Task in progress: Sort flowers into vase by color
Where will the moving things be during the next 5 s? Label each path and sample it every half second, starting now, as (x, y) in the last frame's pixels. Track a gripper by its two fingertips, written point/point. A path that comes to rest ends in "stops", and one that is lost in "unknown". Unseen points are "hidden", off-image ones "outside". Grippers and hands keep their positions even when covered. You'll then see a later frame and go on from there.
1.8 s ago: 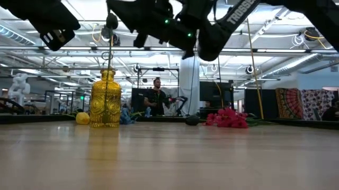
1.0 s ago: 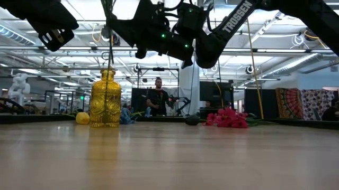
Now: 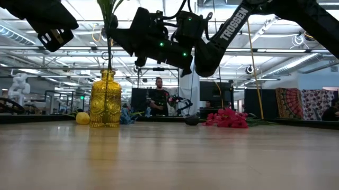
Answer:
blue flower bunch: (109, 24) (105, 29) (99, 40) (106, 38) (105, 38) (105, 39) (106, 41) (107, 45) (108, 48) stops
robot's left gripper: (74, 25)/(73, 22) (74, 24)/(72, 21) (74, 25)/(72, 22) (74, 25)/(72, 22) (77, 25)/(75, 22) (80, 25)/(78, 23) (88, 21)/(87, 18) (70, 26)/(69, 24) (44, 46)/(43, 45) (58, 29)/(58, 29) (95, 23)/(95, 23)
robot's right gripper: (108, 31)/(108, 31) (104, 43)/(104, 44) (104, 42)/(106, 45) (143, 45)/(145, 49) (210, 48)/(211, 52) (258, 70)/(258, 73) (276, 86)/(276, 89) (264, 91)/(264, 94) (247, 87)/(247, 90) (231, 80)/(233, 84) (225, 76)/(227, 79)

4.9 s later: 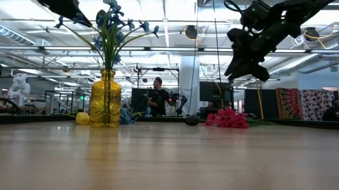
blue flower bunch: (115, 116) (115, 116) (115, 116) (115, 116) (115, 116) (115, 116) (116, 116) (118, 116) (123, 116) (122, 109) (124, 69)
yellow tulip: (79, 118) (79, 118) (79, 118) (79, 118) (79, 118) (79, 118) (79, 118) (79, 118) (83, 118) (115, 119) (109, 120)
robot's left gripper: (91, 25)/(91, 25) (98, 47)/(98, 47) (87, 82)/(87, 82) (90, 94)/(90, 94) (93, 97)/(93, 99) (97, 98)/(93, 101) (91, 114)/(86, 116) (93, 125)/(89, 126) (93, 119)/(93, 119) (89, 105)/(89, 105) (104, 67)/(104, 67)

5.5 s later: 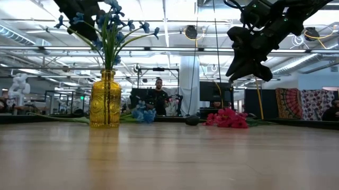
blue flower bunch: (127, 115) (127, 115) (127, 115) (127, 115) (127, 115) (128, 115) (129, 116) (129, 110) (128, 104) (111, 53) (91, 7)
robot's left gripper: (99, 43)/(99, 43) (101, 58)/(104, 56) (98, 81)/(103, 82) (97, 106)/(99, 106) (97, 118)/(98, 118) (98, 119)/(98, 120) (101, 116)/(101, 116) (99, 123)/(100, 123) (106, 105)/(106, 105) (103, 53)/(103, 53) (89, 9)/(89, 9)

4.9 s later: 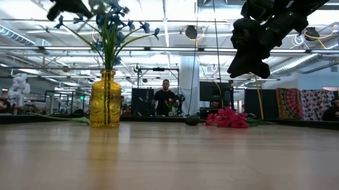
blue flower bunch: (98, 12) hidden hidden hidden (100, 4) (107, 11) (115, 17) (116, 23) (116, 28) (116, 34) (118, 42)
robot's left gripper: (92, 17)/(92, 17) outside outside outside outside (112, 3)/(112, 3) (116, 14)/(116, 14) (119, 22)/(119, 22) (113, 33)/(113, 33) (109, 46)/(109, 46) (108, 66)/(110, 66)
robot's right gripper: (228, 73)/(230, 77) (229, 72)/(231, 76) (232, 73)/(233, 77) (237, 77)/(238, 81) stops

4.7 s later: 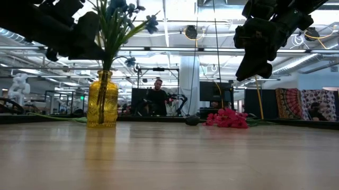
pink flower bunch: (234, 119) (234, 119) (234, 119) (234, 119) (234, 119) (234, 119) (234, 119) (234, 119) (234, 119) (226, 108) (226, 69)
robot's left gripper: (109, 56)/(109, 56) (108, 69)/(110, 68) (103, 58)/(105, 53) (77, 65)/(74, 59) (60, 89)/(61, 88) (57, 94)/(60, 91) (51, 89)/(54, 81) (49, 88)/(55, 79) (59, 84)/(66, 75) (65, 82)/(72, 72) (65, 82)/(72, 72)
robot's right gripper: (236, 77)/(237, 80) (234, 75)/(235, 79) (231, 75)/(233, 79) (226, 73)/(228, 76) (225, 74)/(228, 77) (227, 76)/(230, 79) (231, 91)/(233, 93) (253, 112)/(250, 112) (250, 127)/(247, 126) (252, 126)/(251, 126) (232, 66)/(232, 66)

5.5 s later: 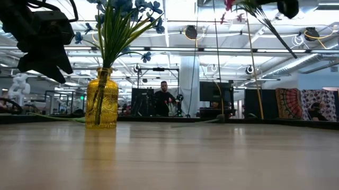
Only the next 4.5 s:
pink flower bunch: (252, 9) (265, 2) hidden hidden hidden hidden hidden hidden hidden hidden
robot's right gripper: (250, 7)/(250, 7) outside outside outside outside outside outside outside outside outside

